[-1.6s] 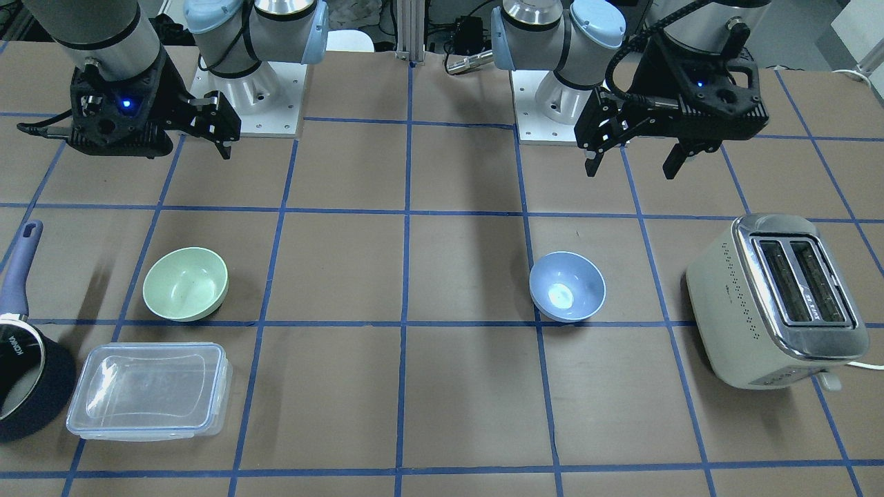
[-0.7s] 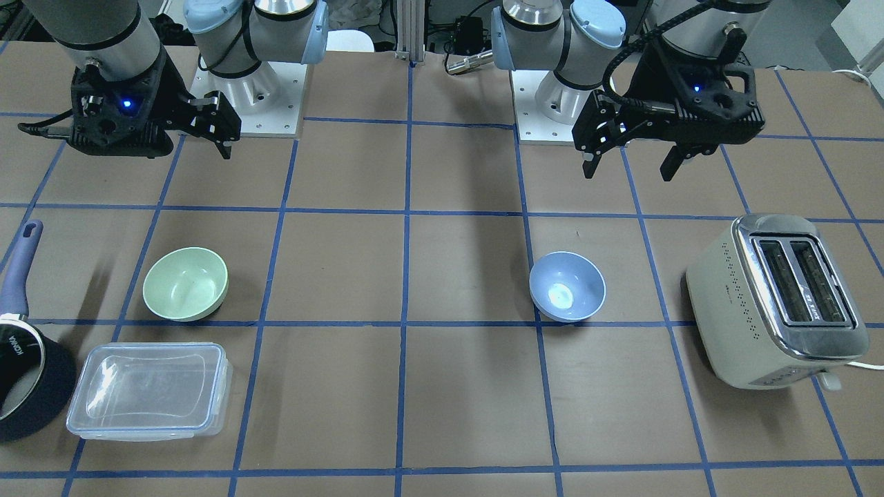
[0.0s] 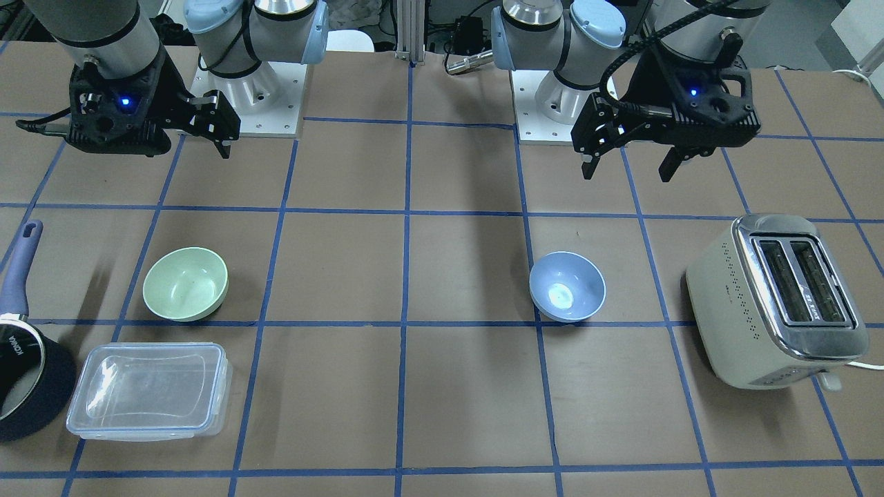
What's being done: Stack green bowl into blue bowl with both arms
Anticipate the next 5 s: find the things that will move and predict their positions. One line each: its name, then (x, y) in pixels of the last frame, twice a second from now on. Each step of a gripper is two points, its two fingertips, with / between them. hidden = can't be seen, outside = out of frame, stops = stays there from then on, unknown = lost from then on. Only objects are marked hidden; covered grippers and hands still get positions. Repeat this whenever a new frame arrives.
green bowl: (185, 284) (185, 284) (185, 284) (185, 284) (185, 284) (185, 285) (184, 285) (184, 286) (186, 297) (187, 308) (178, 304)
blue bowl: (568, 287) (568, 287) (568, 287) (568, 287) (568, 287) (567, 288) (567, 288) (566, 288) (542, 288) (503, 289) (455, 298)
robot's left gripper: (659, 177)/(588, 175) (653, 178)/(583, 175) (652, 179)/(582, 177) (654, 181)/(584, 178) (637, 201)/(572, 199) (587, 256)/(536, 254) (555, 270)/(509, 270) (541, 281)/(509, 280) (526, 288)/(524, 288) (459, 289)/(457, 289) (403, 297)/(400, 297)
robot's right gripper: (225, 153)/(157, 152) (227, 151)/(158, 150) (228, 151)/(159, 150) (226, 151)/(157, 150) (212, 172)/(143, 170) (143, 260)/(81, 252) (146, 312)/(92, 303) (174, 318)/(133, 312) (163, 315)/(156, 314) (149, 314)/(146, 313) (140, 311)/(138, 311)

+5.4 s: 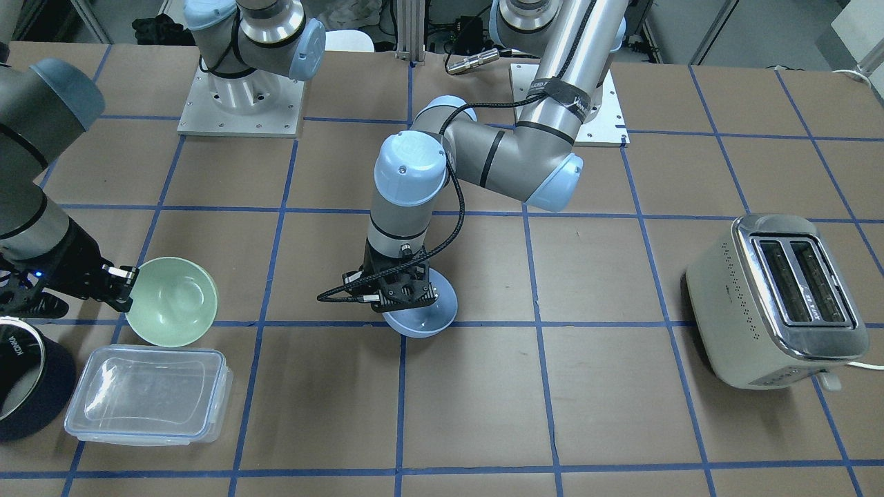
green bowl: (171, 301) (196, 304) (220, 308) (257, 311) (352, 316) (381, 311) (391, 302) (395, 302) (394, 309) stops
blue bowl: (420, 304) (411, 308) (402, 312) (395, 315) stops
robot's left gripper: (383, 308)/(380, 309) (379, 312)/(364, 314) (472, 301)/(414, 302) (598, 232)/(531, 229) (631, 199)/(562, 198) (641, 201)/(573, 202) stops
robot's right gripper: (130, 307)/(128, 307) (134, 299)/(131, 299) (145, 308)/(142, 308) (220, 324)/(217, 325) (318, 333)/(315, 334) (344, 324)/(341, 324) (351, 315)/(349, 315) (362, 311)/(348, 317) (361, 297)/(306, 315) (266, 260)/(200, 267) (211, 186)/(141, 185)

